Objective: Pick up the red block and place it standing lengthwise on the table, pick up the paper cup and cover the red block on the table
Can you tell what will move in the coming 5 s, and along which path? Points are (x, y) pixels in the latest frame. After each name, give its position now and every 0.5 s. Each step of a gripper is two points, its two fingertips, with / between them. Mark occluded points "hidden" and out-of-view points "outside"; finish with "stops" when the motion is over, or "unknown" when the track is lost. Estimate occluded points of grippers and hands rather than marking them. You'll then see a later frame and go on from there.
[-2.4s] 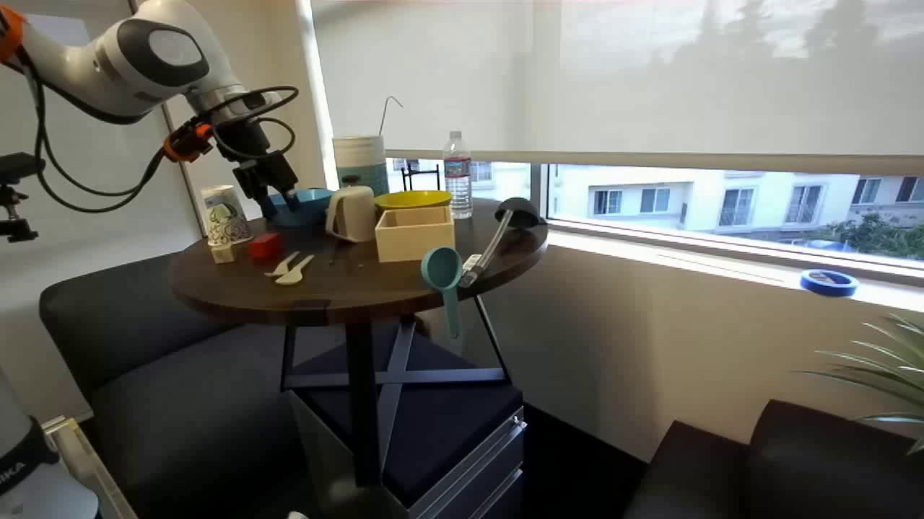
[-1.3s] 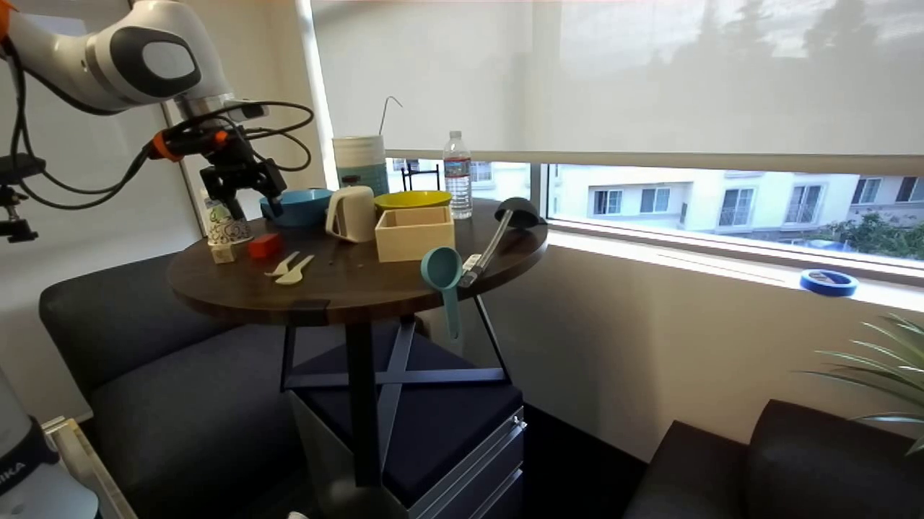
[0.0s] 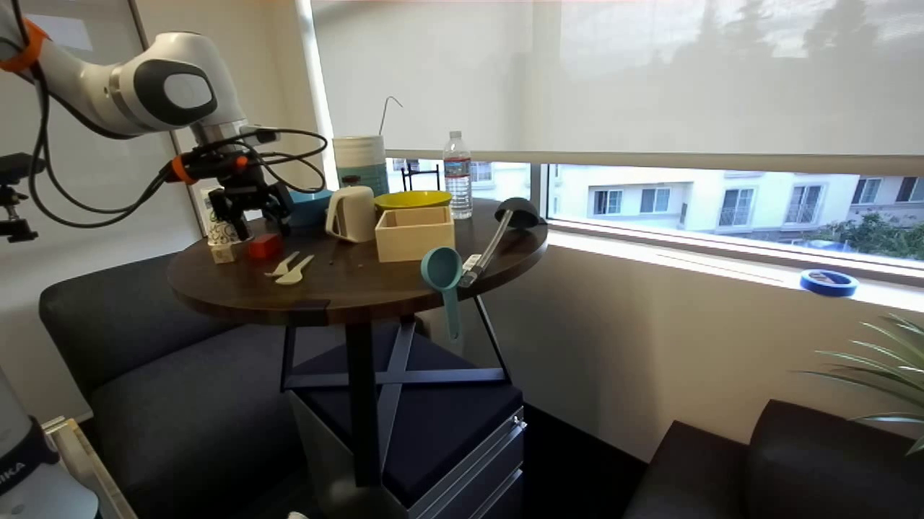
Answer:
red block: (266, 247) (266, 247) (266, 247) (269, 239) (272, 229) (276, 219) (273, 208) (272, 206) (272, 205) (275, 202) (281, 206)
gripper: (286, 234)/(247, 238) (290, 235)/(252, 238) (288, 238)/(260, 239) (285, 236)/(271, 236) (287, 229)/(274, 229) (291, 209)/(278, 207) (286, 194)/(273, 193) (284, 194)/(271, 192) (280, 196)/(267, 195) (286, 187)/(273, 187) (292, 194)/(278, 193)

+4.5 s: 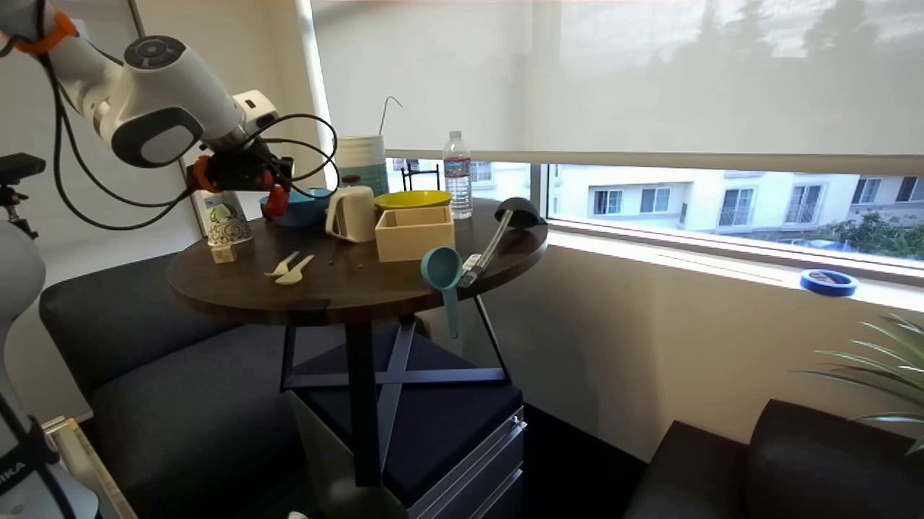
red block: (276, 202) (282, 207) (283, 208) (289, 211) (293, 211) (297, 215) (300, 216) (300, 218) (301, 221) (303, 226) (304, 229)
gripper: (286, 187)/(273, 187) (292, 194)/(279, 193) (294, 193)/(280, 192) (298, 197)/(285, 196) (300, 198)/(286, 197) (303, 196)/(289, 196) (301, 194)/(287, 194) (298, 194)/(284, 194) (298, 198)/(284, 197) stops

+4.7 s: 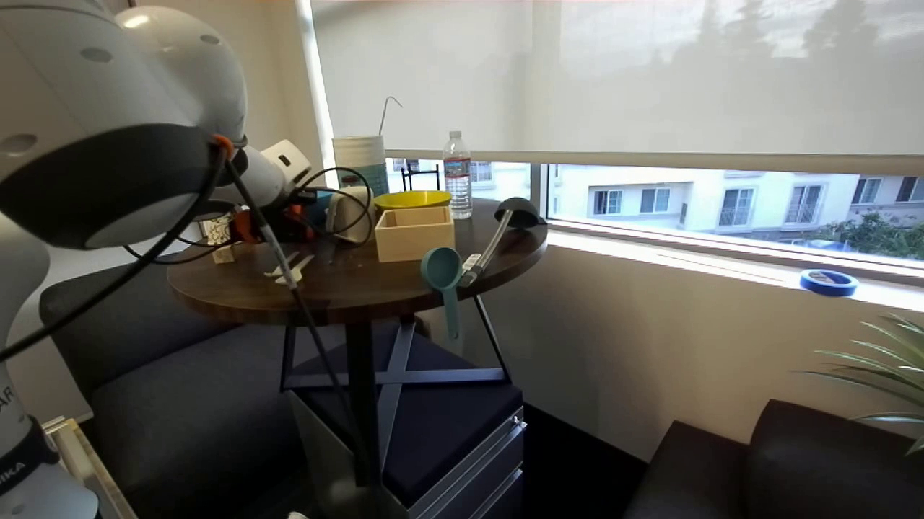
red block: (303, 228) (304, 229) (305, 231) (300, 228) (296, 225) hidden hidden (264, 235) stops
gripper: (302, 201)/(288, 200) (303, 202)/(289, 201) (304, 203)/(289, 203) (304, 203)/(290, 203) (303, 198)/(289, 198) (299, 193)/(285, 193) (300, 192)/(278, 193) (304, 188)/(269, 189) (284, 183)/(241, 185) (277, 188)/(233, 191) (283, 189)/(239, 196)

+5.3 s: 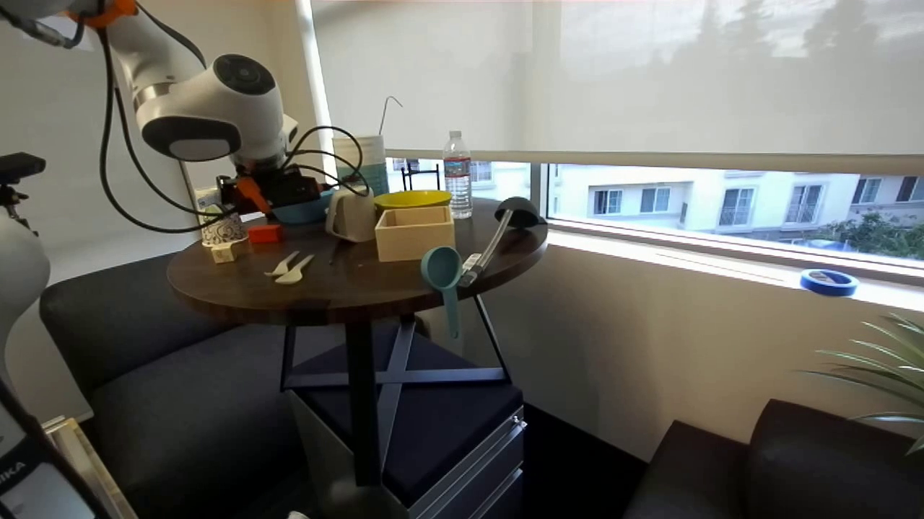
red block: (264, 235) (264, 235) (264, 235) (264, 235) (264, 235) (268, 236) (274, 232) (281, 226) (287, 221) (294, 222) (294, 223)
gripper: (285, 200)/(242, 208) (277, 200)/(234, 208) (275, 215)/(234, 227) (281, 219)/(243, 233) (279, 223)/(242, 238) (278, 233)/(257, 242) (293, 231)/(279, 237) (302, 226)/(288, 232) (296, 221)/(282, 227) (304, 219)/(290, 224) (304, 221)/(289, 224)

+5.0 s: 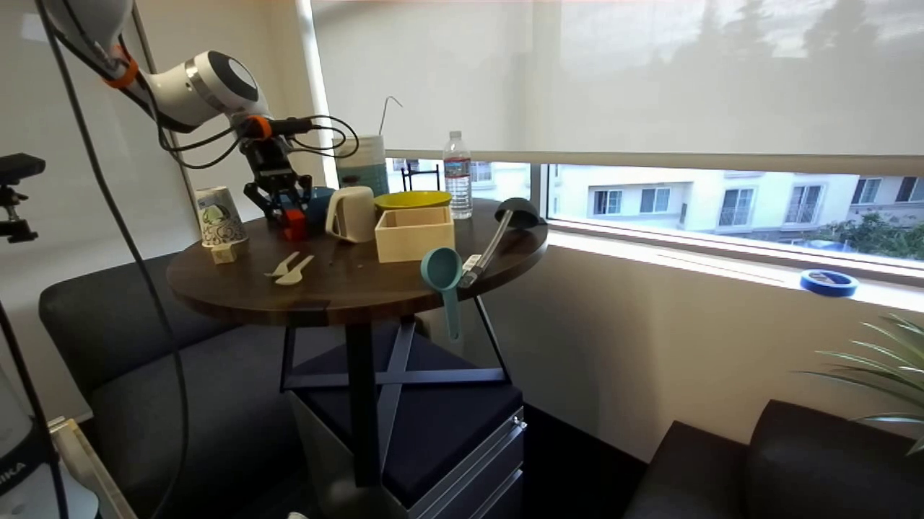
red block: (294, 223) (268, 213) (258, 223) (262, 242) (268, 239) stops
gripper: (304, 221)/(289, 224) (278, 206)/(259, 209) (268, 219)/(249, 223) (273, 235)/(255, 239) (279, 231)/(262, 235) (286, 231)/(254, 237) (292, 201)/(244, 212) (273, 164)/(223, 173) (248, 164)/(200, 168) (253, 163)/(211, 168) (255, 150)/(215, 155)

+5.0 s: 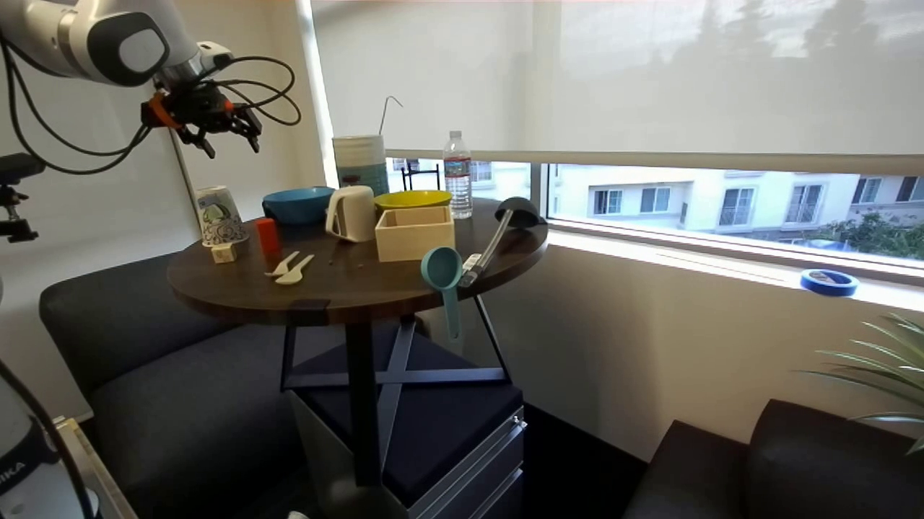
patterned paper cup: (219, 216) (219, 216) (219, 216) (219, 216) (219, 216) (219, 215) (232, 194) (242, 194) (252, 202) (262, 210) (267, 221)
gripper: (255, 150)/(215, 155) (252, 153)/(211, 158) (236, 166)/(193, 168) (229, 180)/(185, 180) (230, 191)/(186, 190) (226, 197)/(196, 196) (237, 178)/(208, 179) (249, 140)/(222, 144) (258, 160)/(232, 163) (266, 188)/(241, 187) (275, 200)/(244, 198)

